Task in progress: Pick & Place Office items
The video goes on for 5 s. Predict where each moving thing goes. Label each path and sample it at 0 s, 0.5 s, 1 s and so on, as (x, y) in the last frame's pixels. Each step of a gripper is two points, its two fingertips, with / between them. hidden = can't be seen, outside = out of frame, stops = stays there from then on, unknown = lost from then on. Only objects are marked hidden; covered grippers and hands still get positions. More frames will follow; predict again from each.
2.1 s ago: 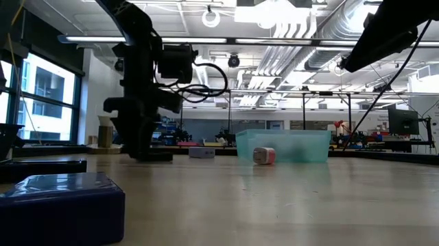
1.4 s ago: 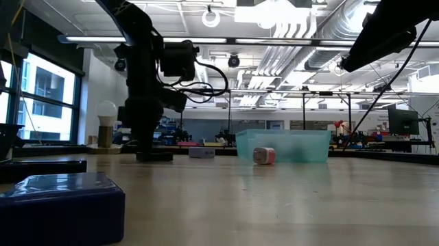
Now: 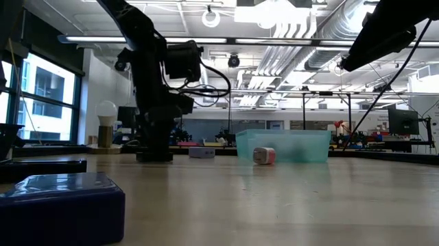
flat black box: (154, 156) (156, 156) (128, 108) (63, 63) hidden hidden hidden hidden hidden hidden hidden
robot's left gripper: (156, 158)/(163, 162) (154, 165)/(157, 167) (144, 111)/(148, 111) (66, 67)/(71, 62) outside outside outside outside outside outside outside
robot's right gripper: (352, 58)/(346, 70) (352, 58)/(346, 70) (353, 59)/(346, 70) (350, 58)/(343, 68) (344, 57)/(338, 66) stops

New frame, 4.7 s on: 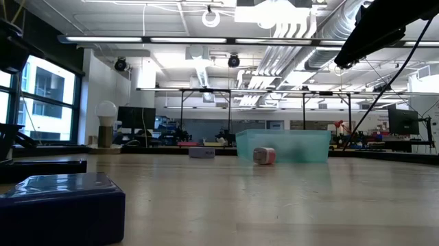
robot's left gripper: outside outside outside outside (67, 54)/(76, 28) (151, 74)/(154, 55) (180, 119)/(172, 119) (202, 117)/(198, 119) (211, 130)/(204, 132) (208, 137)/(200, 139) (212, 137)/(207, 137)
robot's right gripper: (344, 54)/(338, 64) (344, 54)/(338, 64) (344, 54)/(338, 64) (344, 54)/(338, 64) (346, 72)/(340, 79) (347, 71)/(339, 81) (342, 71)/(332, 78) (333, 74)/(326, 81) (325, 77)/(319, 81) (315, 81)/(311, 83) (316, 84)/(311, 85)

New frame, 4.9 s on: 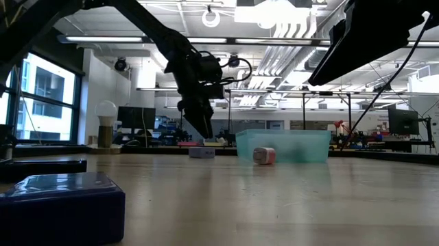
robot's left gripper: (211, 137)/(206, 137) (210, 138)/(208, 138) (209, 137)/(210, 138) (209, 133)/(204, 141) (203, 126)/(209, 135) (207, 136)/(201, 139) (210, 137)/(199, 139) (210, 140)/(199, 142) (208, 148)/(196, 151) (207, 149)/(197, 152) (204, 158)/(194, 160)
robot's right gripper: (315, 84)/(311, 85) (316, 85)/(311, 85) (309, 87)/(305, 87) (309, 87)/(306, 87) (310, 88)/(306, 87) (310, 88)/(306, 87) (307, 86)/(304, 85) stops

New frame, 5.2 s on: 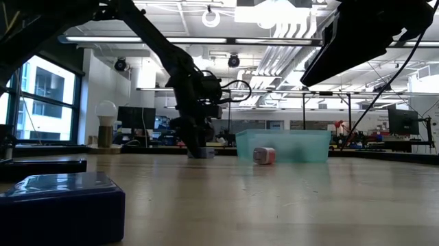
small gray box: (201, 152) (194, 130) (218, 85) (248, 63) hidden hidden hidden hidden hidden hidden (349, 3)
robot's left gripper: (201, 158)/(195, 160) (196, 137)/(190, 134) (211, 111)/(204, 93) (275, 41)/(263, 19) outside outside outside outside outside outside outside
robot's right gripper: (305, 85)/(302, 83) (306, 85)/(303, 84) (298, 45)/(290, 57) (368, 19)/(341, 36) outside outside outside outside outside outside outside

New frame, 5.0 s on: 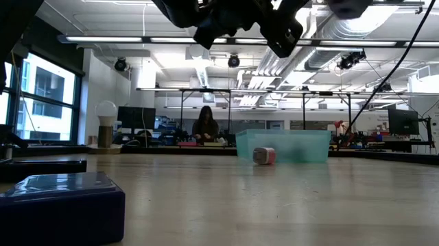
small gray box: (349, 3) (327, 2) (348, 42) (326, 67) (304, 92) (283, 127) (281, 146) (283, 150) stops
robot's left gripper: outside (321, 14)/outside (258, 62)/(239, 18) (171, 62)/(168, 59) (136, 61)/(131, 66) (120, 77)/(113, 88) (121, 79)/(115, 93) (126, 79)/(120, 92) (130, 80)/(126, 91) (144, 78)/(145, 82) (180, 70)/(187, 65)
robot's right gripper: outside outside (356, 45)/(344, 47) (316, 62)/(319, 62) (297, 93)/(301, 92) (275, 121)/(279, 121) (274, 144)/(279, 143) (270, 145)/(281, 144) (260, 126)/(273, 126) (260, 66)/(267, 78) (299, 46)/(300, 68)

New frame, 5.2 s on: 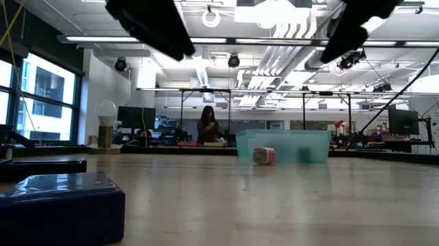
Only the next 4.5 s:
robot's left gripper: (184, 59)/(194, 54) (189, 51)/(198, 57) (171, 80)/(178, 92) (167, 86)/(175, 95) (169, 85)/(179, 93) stops
robot's right gripper: (328, 44)/(320, 64) (364, 58)/(345, 69) (337, 130)/(319, 121) (299, 141)/(286, 132) (286, 142)/(274, 131) (277, 154)/(266, 139) (274, 155)/(264, 141) (273, 165)/(262, 151) (274, 165)/(267, 156) (275, 165)/(269, 158)

